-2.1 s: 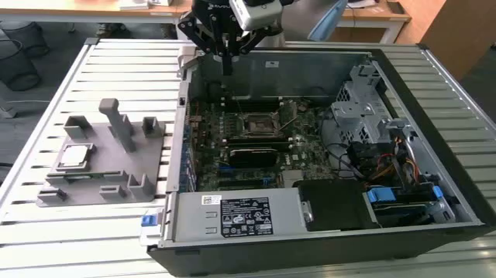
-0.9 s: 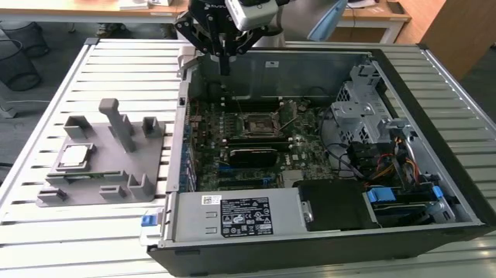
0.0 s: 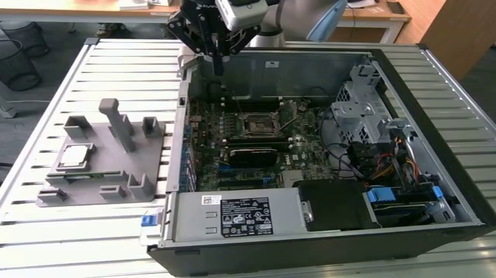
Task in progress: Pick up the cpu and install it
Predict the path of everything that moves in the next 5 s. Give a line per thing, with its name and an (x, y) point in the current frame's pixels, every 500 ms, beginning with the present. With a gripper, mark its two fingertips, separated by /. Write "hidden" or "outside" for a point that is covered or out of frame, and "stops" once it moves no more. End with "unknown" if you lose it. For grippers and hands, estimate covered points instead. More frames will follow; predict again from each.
gripper: (220, 77)/(219, 77) (215, 77)/(215, 77) (212, 77)/(211, 77) (208, 77)/(207, 77) (203, 77)/(203, 77) (200, 77)/(199, 77) (196, 78)/(196, 78) (192, 78)/(191, 78) (187, 78)/(187, 78) (183, 78)/(182, 78) (177, 78)/(177, 78)

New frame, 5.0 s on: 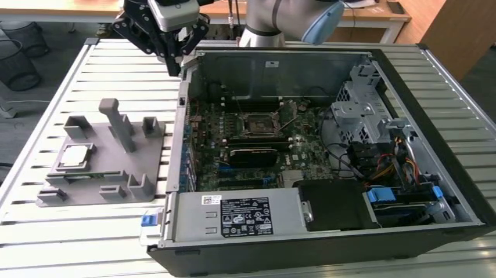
gripper: (177, 78)/(177, 78) (173, 78)/(173, 78) (165, 78)/(164, 78) (159, 78)/(159, 78) (153, 78)/(152, 78) (146, 78)/(146, 78) (139, 78)/(139, 78) (131, 78)/(131, 78) (121, 78)/(121, 78) (114, 79)/(114, 79) (109, 80)/(109, 80)

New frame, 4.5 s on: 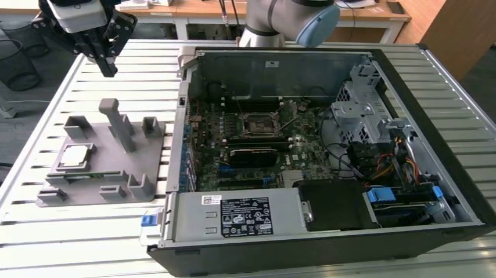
gripper: (114, 79)/(114, 79) (109, 80)/(109, 80) (103, 82)/(103, 82) (96, 85)/(96, 85) (86, 86)/(86, 86) (75, 87)/(75, 87) (69, 88)/(68, 88) (64, 89)/(64, 89) (55, 90)/(55, 90) (43, 91)/(43, 91) (35, 92)/(35, 92)

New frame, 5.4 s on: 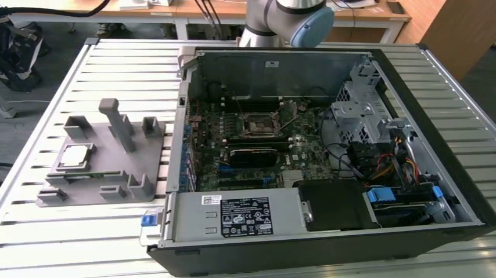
gripper: (34, 93)/(33, 93) (34, 94)/(33, 94) (34, 94)/(34, 95) (34, 95)/(34, 95) (35, 96)/(35, 96) (37, 99)/(37, 99) (39, 103)/(39, 103) (41, 107)/(41, 107) (43, 110)/(43, 110) (49, 112)/(39, 112) (56, 113)/(33, 114)

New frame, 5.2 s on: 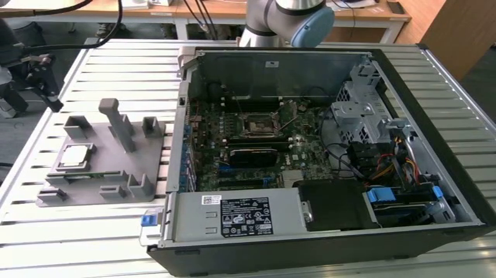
gripper: (60, 114)/(31, 114) (64, 117)/(31, 118) (66, 120)/(33, 122) (68, 122)/(34, 125) (71, 125)/(34, 128) (73, 128)/(36, 130) (74, 130)/(38, 133) (75, 132)/(40, 135) (77, 135)/(41, 137) stops

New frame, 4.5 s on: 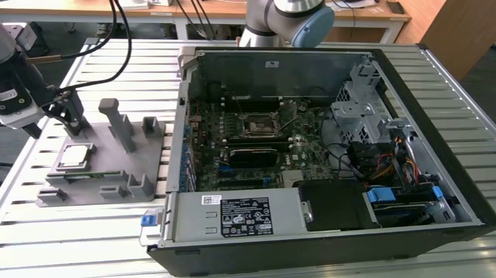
gripper: (78, 136)/(43, 139) (79, 138)/(44, 140) (79, 139)/(44, 141) (80, 140)/(45, 143) (81, 142)/(47, 145) (83, 144)/(49, 147) (84, 145)/(50, 148) (85, 148)/(52, 151) (86, 150)/(54, 153) stops

